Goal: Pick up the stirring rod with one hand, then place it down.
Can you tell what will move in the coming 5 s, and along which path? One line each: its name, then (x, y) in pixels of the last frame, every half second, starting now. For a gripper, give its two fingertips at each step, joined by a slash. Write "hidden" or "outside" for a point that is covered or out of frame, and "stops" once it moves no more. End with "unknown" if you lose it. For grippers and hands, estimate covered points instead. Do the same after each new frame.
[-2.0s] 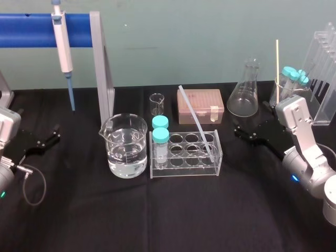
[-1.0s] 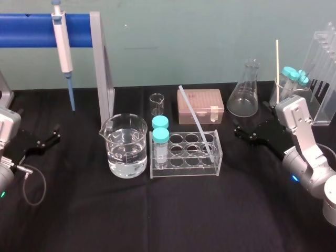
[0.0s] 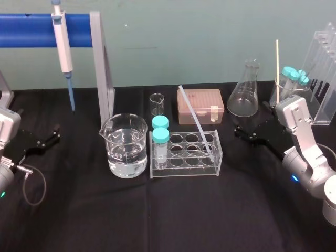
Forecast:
robot's right gripper: (234, 119)/(262, 103) (232, 116)/(260, 99) (210, 110)/(236, 90) (193, 106)/(214, 84) (186, 100)/(206, 80) (181, 102)/(198, 83) (176, 111)/(192, 92) (176, 112)/(193, 93) (177, 111)/(192, 94) (181, 106)/(188, 98) (186, 103)/(187, 102)

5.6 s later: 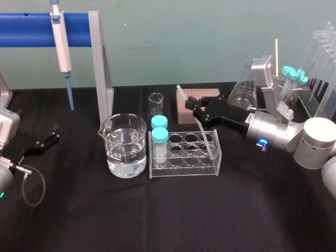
translucent white stirring rod: (196, 122) (199, 102) (204, 74) (207, 77) (208, 86) stops
robot's right gripper: (186, 102)/(187, 100) (189, 79)/(191, 78) (198, 52)/(199, 50) (203, 62)/(205, 61) (204, 66)/(206, 64) stops

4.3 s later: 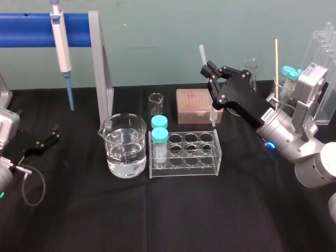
translucent white stirring rod: (208, 86) (208, 86) (208, 86) (208, 86) (206, 88) (203, 91) (200, 96) (197, 101) (196, 107) (198, 116) (198, 121)
robot's right gripper: (204, 66)/(206, 64) (204, 66)/(206, 64) (204, 66)/(206, 64) (204, 66)/(206, 64) (204, 66)/(206, 64) (198, 71)/(200, 70) (196, 77)/(198, 75) (192, 82)/(194, 80) (190, 87)/(191, 85) (187, 96)/(188, 95) (185, 101)/(187, 100)

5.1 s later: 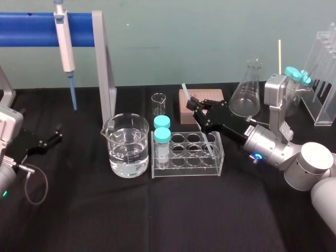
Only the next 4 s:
robot's right gripper: (185, 101)/(187, 100) (184, 101)/(187, 98) (179, 104)/(190, 94) (176, 108)/(193, 91) (177, 91)/(199, 73) (200, 86)/(226, 76) (202, 101)/(228, 92) stops

